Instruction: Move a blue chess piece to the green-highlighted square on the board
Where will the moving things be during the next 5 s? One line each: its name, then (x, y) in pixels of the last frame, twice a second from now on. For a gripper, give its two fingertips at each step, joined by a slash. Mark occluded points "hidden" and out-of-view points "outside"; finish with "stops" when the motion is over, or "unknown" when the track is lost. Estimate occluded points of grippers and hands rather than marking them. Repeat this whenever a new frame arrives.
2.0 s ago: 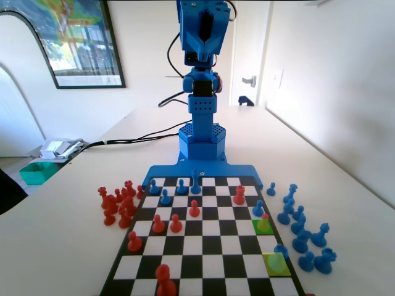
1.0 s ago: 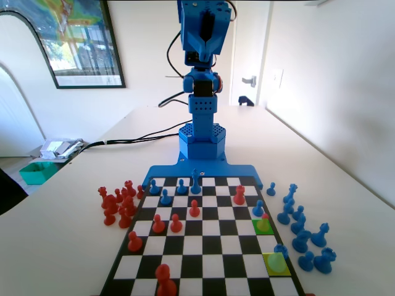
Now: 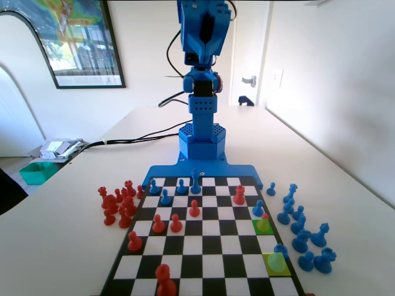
gripper: (200, 77)/(200, 77) (213, 71)/(213, 71) (242, 120)/(242, 120) (277, 182)/(284, 183) (264, 208)/(275, 209) (257, 217)/(266, 218) (261, 228)/(271, 229) (259, 231)/(268, 231) (261, 232)/(269, 233) (261, 232)/(267, 232) (257, 230)/(261, 230)

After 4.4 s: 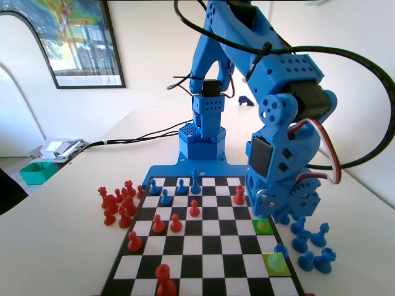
red pawn: (264, 223) (264, 223) (264, 223) (254, 219) (205, 200) (156, 181) (117, 163) (117, 162) (119, 176) (122, 182) (126, 183)
gripper: (261, 232)/(267, 232) (257, 230)/(262, 230) (257, 230)/(259, 230) (254, 235)/(255, 235) (200, 218)/(202, 219) (127, 194)/(128, 195) (119, 172)/(120, 172) (120, 169)/(120, 170) (114, 185)/(115, 186) (122, 192)/(122, 193) (123, 192)/(126, 193)

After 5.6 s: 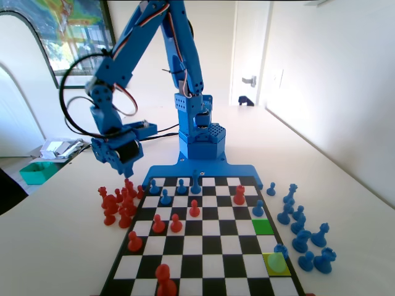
blue rook: (278, 259) (278, 259) (278, 259) (278, 259) (278, 259) (278, 259) (278, 259) (278, 259) (277, 258) (281, 232) (275, 216)
gripper: (127, 184)/(130, 186) (127, 169)/(130, 171) (174, 191)/(179, 193) (251, 215)/(259, 216) (273, 253)/(287, 252) (278, 272)/(294, 271) (272, 273)/(287, 272) (270, 272)/(281, 271) (270, 271)/(274, 271) (279, 245)/(284, 245) (263, 225)/(267, 225)

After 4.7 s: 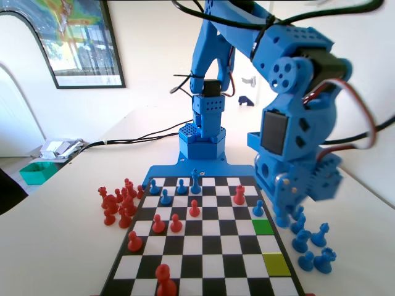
blue rook: (283, 215) (270, 216) (264, 219) stops
gripper: (276, 229)/(281, 229) (262, 228)/(266, 228) (260, 232)/(263, 232) (259, 233)/(268, 232) (266, 234)/(283, 233) (285, 195)/(285, 195) (237, 85)/(237, 85) (205, 75)/(205, 75) (200, 92)/(200, 92) (197, 81)/(197, 81) (197, 77)/(197, 77)

